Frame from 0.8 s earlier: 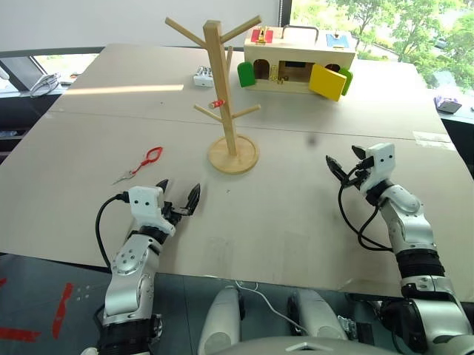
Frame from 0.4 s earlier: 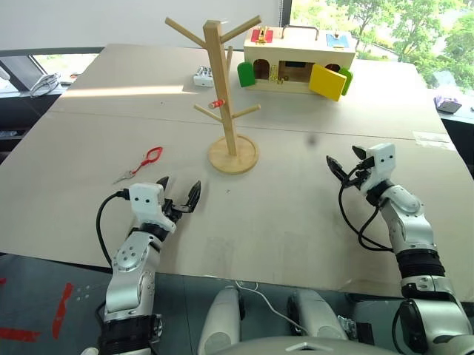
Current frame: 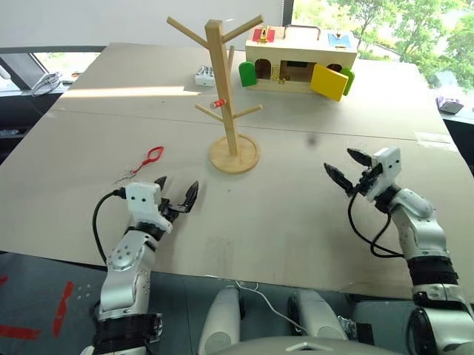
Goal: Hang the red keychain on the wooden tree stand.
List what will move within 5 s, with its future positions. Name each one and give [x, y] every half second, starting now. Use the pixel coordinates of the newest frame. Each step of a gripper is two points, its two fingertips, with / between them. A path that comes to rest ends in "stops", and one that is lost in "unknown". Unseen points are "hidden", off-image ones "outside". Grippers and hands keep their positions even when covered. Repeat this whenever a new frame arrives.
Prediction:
red keychain with key: [143, 163] [143, 163] [143, 163] [143, 163] [168, 141] [193, 120] [208, 113] [224, 104] [224, 108] [221, 111] [225, 115]
left gripper: [167, 176]/[198, 180] [143, 160]/[173, 167] [130, 155]/[158, 165] [136, 155]/[163, 165] [163, 137]/[180, 143] [190, 119]/[197, 122] [206, 114]/[212, 116] [224, 106]/[230, 109] [224, 112]/[229, 114] [220, 116]/[225, 118] [223, 117]/[228, 120]
right gripper: [324, 163]/[347, 149] [319, 231]/[323, 192] [314, 226]/[320, 189] [313, 223]/[321, 186] [330, 202]/[340, 165] [348, 182]/[358, 143] [353, 174]/[363, 135] stops

